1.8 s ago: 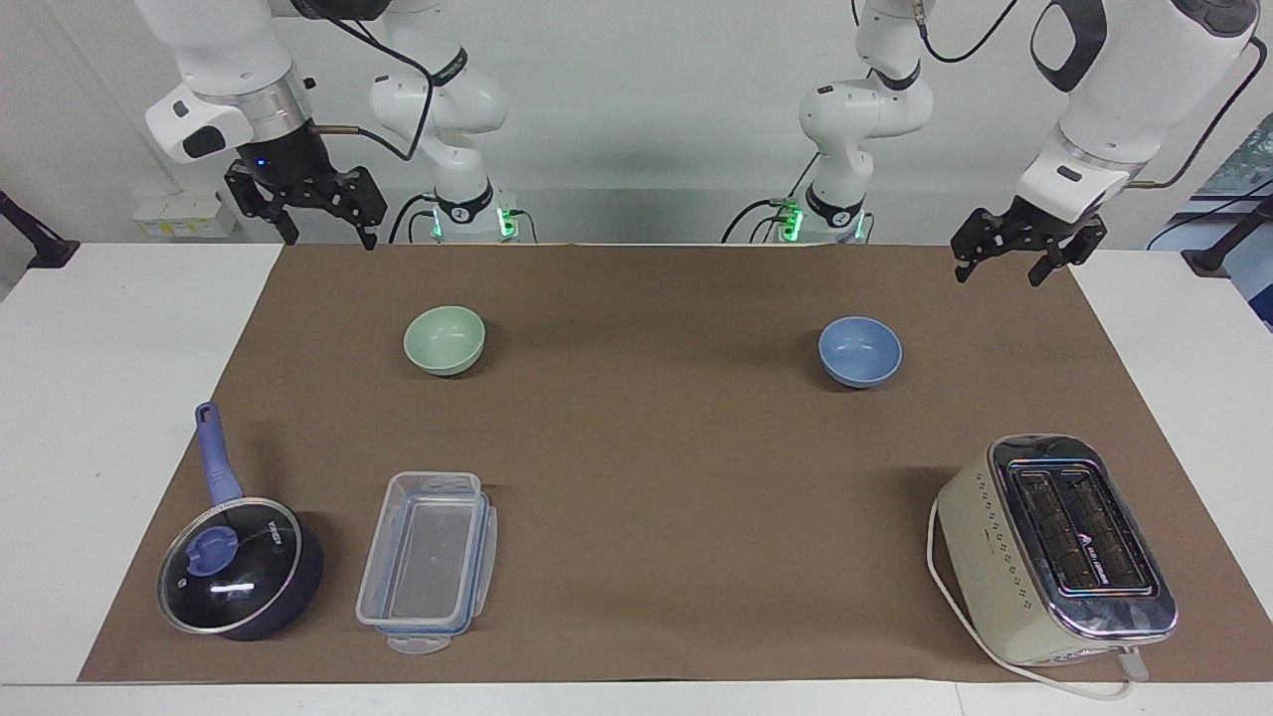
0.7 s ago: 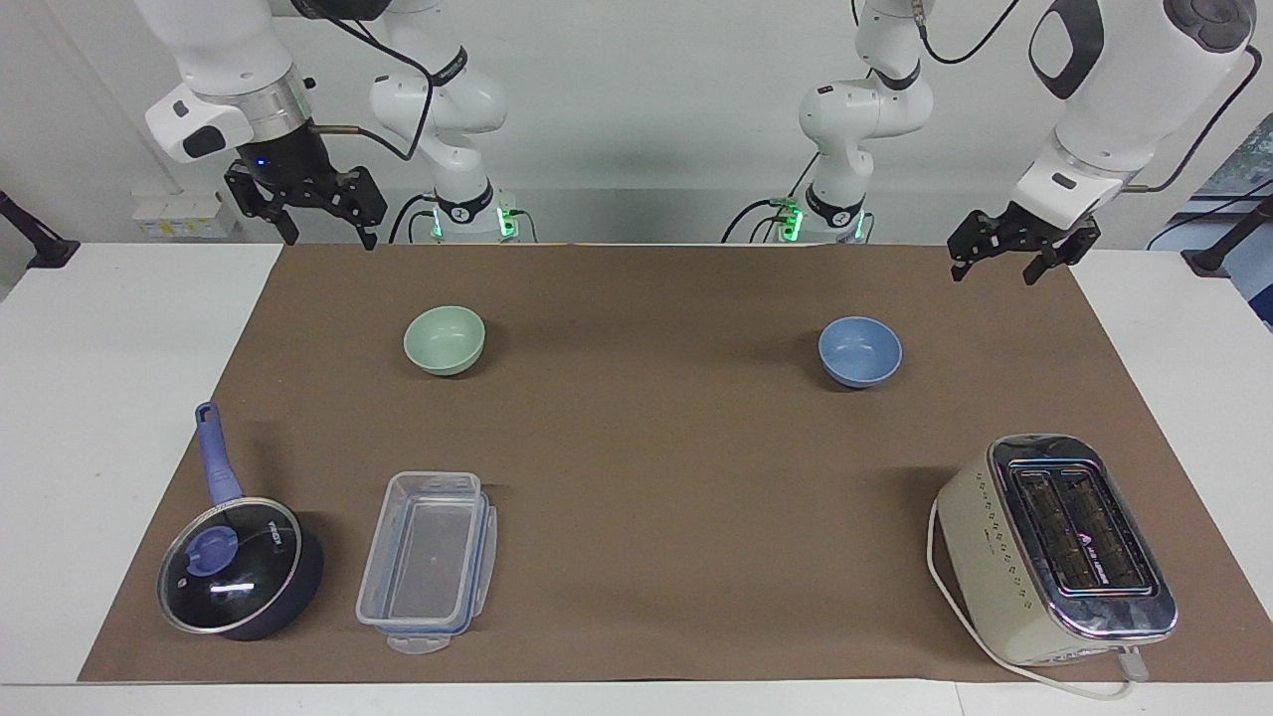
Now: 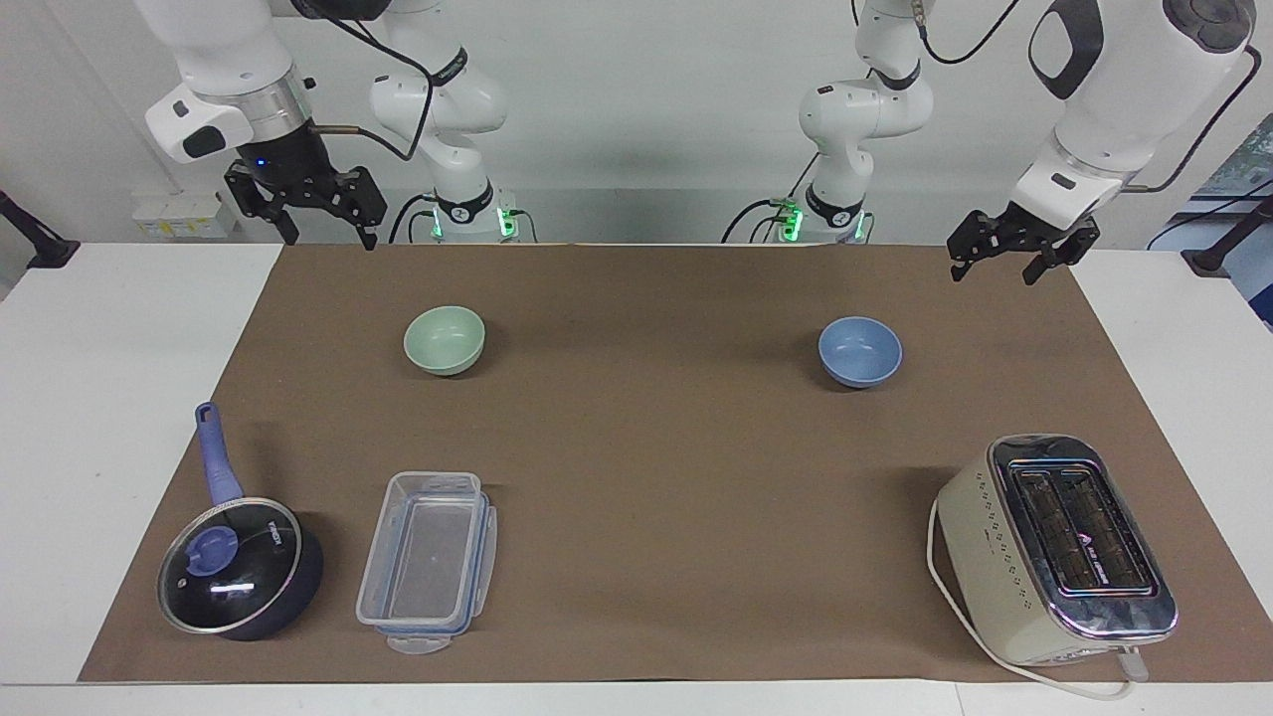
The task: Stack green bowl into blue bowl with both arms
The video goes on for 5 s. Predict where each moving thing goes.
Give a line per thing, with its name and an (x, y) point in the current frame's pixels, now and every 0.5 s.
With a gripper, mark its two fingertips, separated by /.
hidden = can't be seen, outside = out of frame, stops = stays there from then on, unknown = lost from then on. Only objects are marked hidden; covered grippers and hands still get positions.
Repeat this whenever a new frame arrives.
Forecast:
blue bowl: (859, 352) (859, 352) (859, 352) (859, 352) (859, 352) (859, 352) (859, 352) (861, 355) (856, 352) (838, 341) (812, 337)
robot's left gripper: (961, 275)/(1028, 276) (959, 277)/(1026, 278) (961, 290)/(1026, 291) (976, 309)/(1038, 311) (963, 332)/(1022, 335) (925, 354)/(978, 357) (879, 364)/(927, 369) (893, 371)/(908, 372) (914, 356)/(916, 357) (872, 351)/(874, 352) (841, 349)/(843, 349)

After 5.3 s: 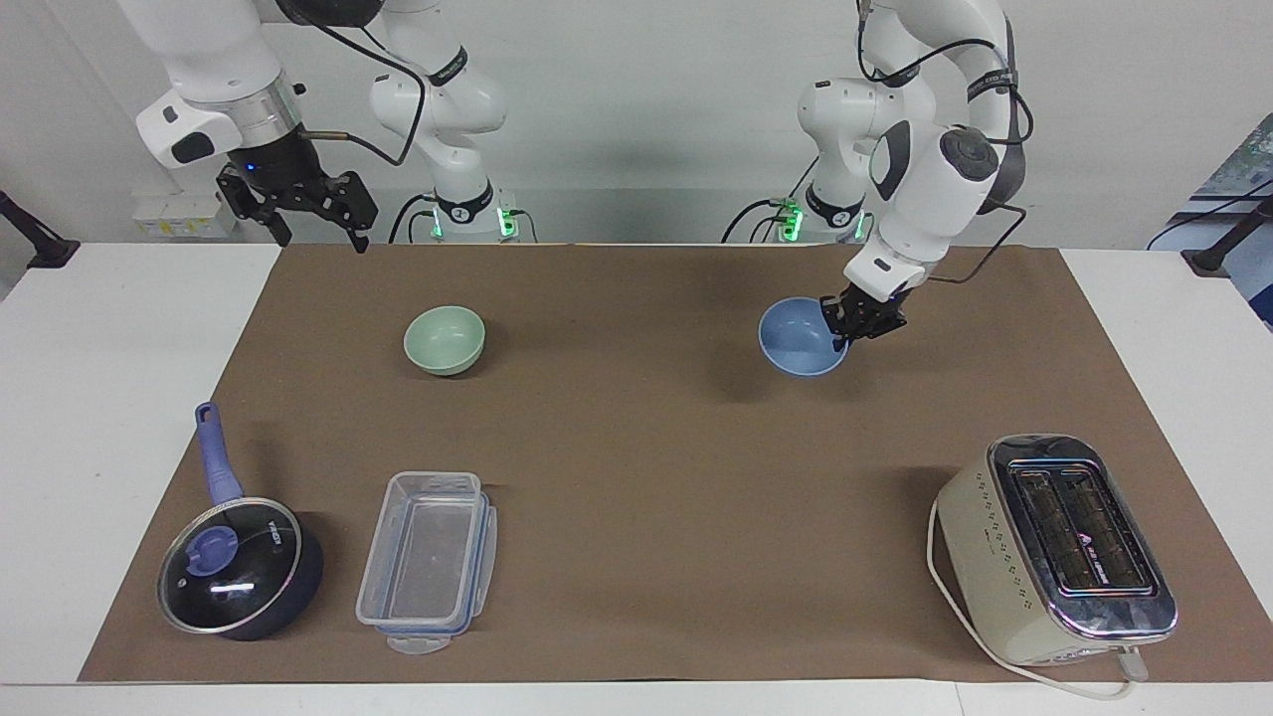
blue bowl: (802, 336) (733, 334) (694, 335) stops
robot's left gripper: (813, 347)/(815, 347) (745, 349)/(747, 350) (720, 349)/(734, 352) (765, 350)/(818, 356) (876, 337)/(935, 343) (958, 301)/(1026, 305) stops
robot's right gripper: (288, 240)/(360, 246) (288, 240)/(360, 246) (288, 240)/(360, 246) (288, 240)/(360, 246) (293, 246)/(363, 252) (314, 258)/(381, 263) (344, 289)/(405, 294) (378, 317)/(432, 321) (397, 336)/(446, 340) (393, 337)/(437, 340) (402, 340)/(427, 342)

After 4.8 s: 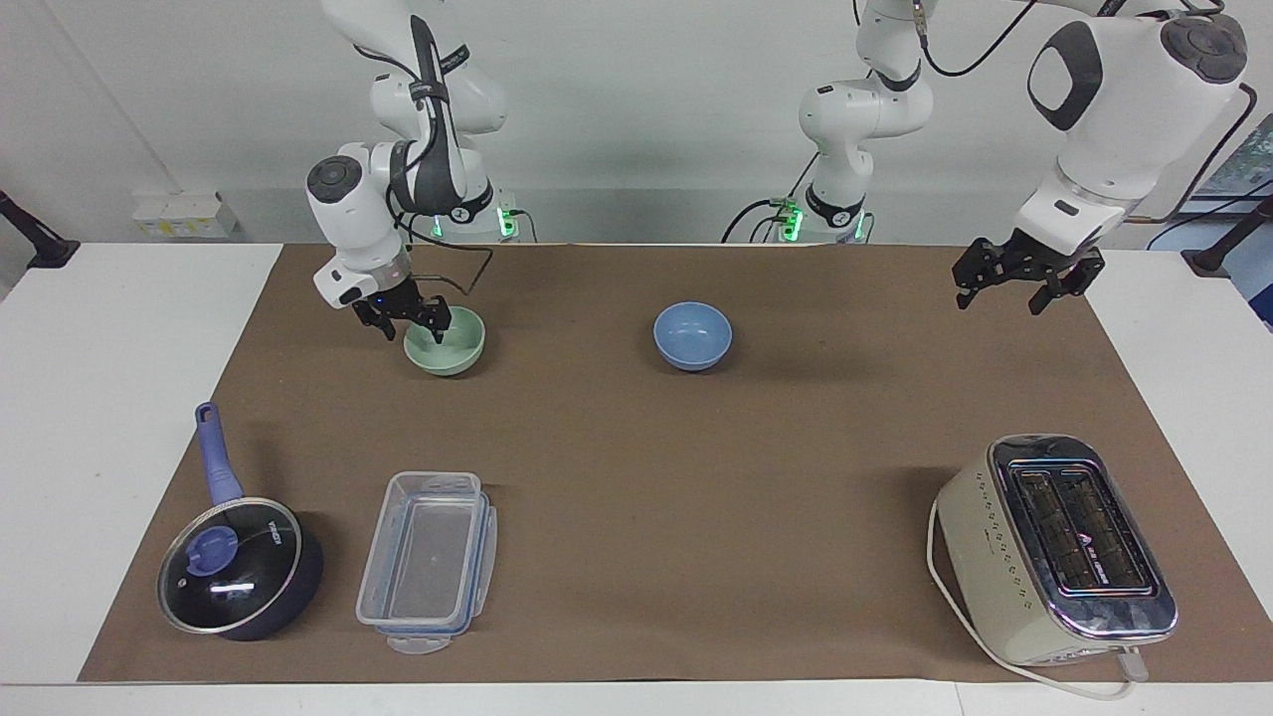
green bowl: (444, 340) (449, 339) (452, 338) (496, 321) (607, 299) (658, 310) (696, 321) stops
robot's right gripper: (396, 339)/(431, 342) (411, 340)/(422, 340) (420, 330)/(422, 330) (520, 310)/(522, 310) (597, 293)/(599, 293) (655, 313)/(657, 313) (657, 326)/(659, 326) (654, 327)/(657, 327) (635, 318)/(672, 319) (503, 295)/(562, 296) (375, 270)/(442, 276)

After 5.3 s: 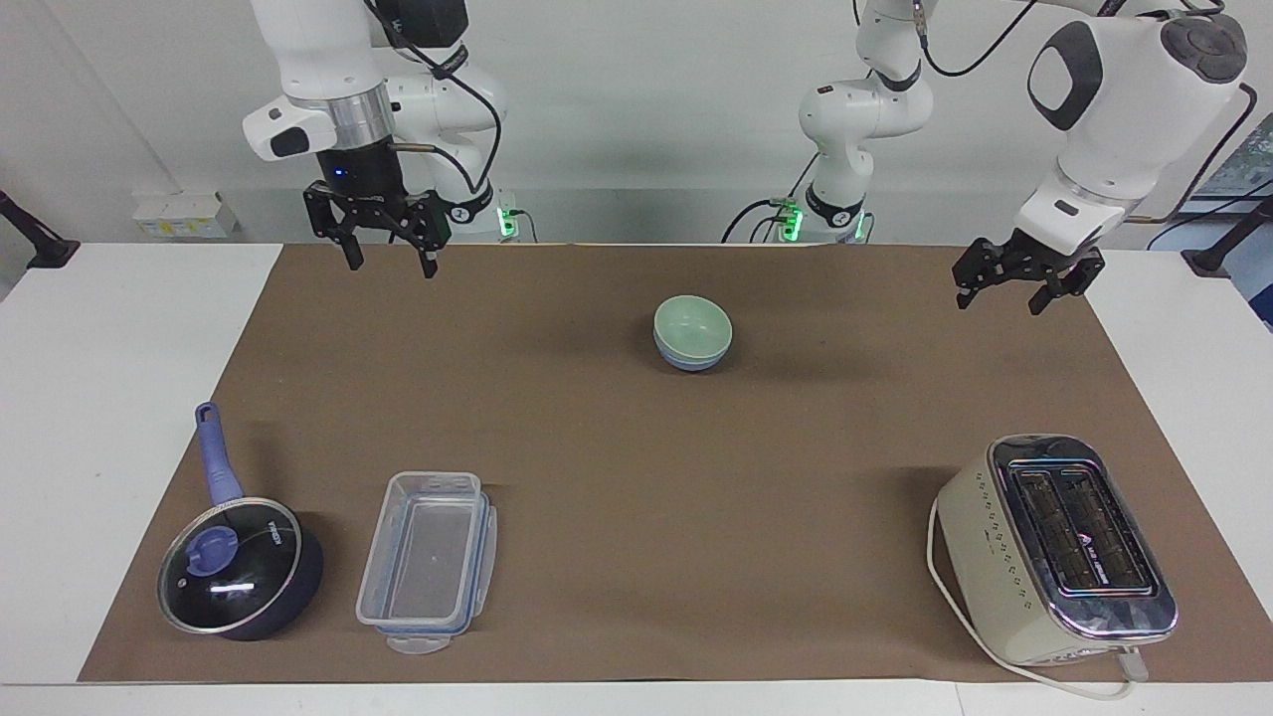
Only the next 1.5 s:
robot's right gripper: (328, 253)/(400, 261) (294, 250)/(369, 258) (300, 246)/(374, 255) (309, 237)/(381, 245)

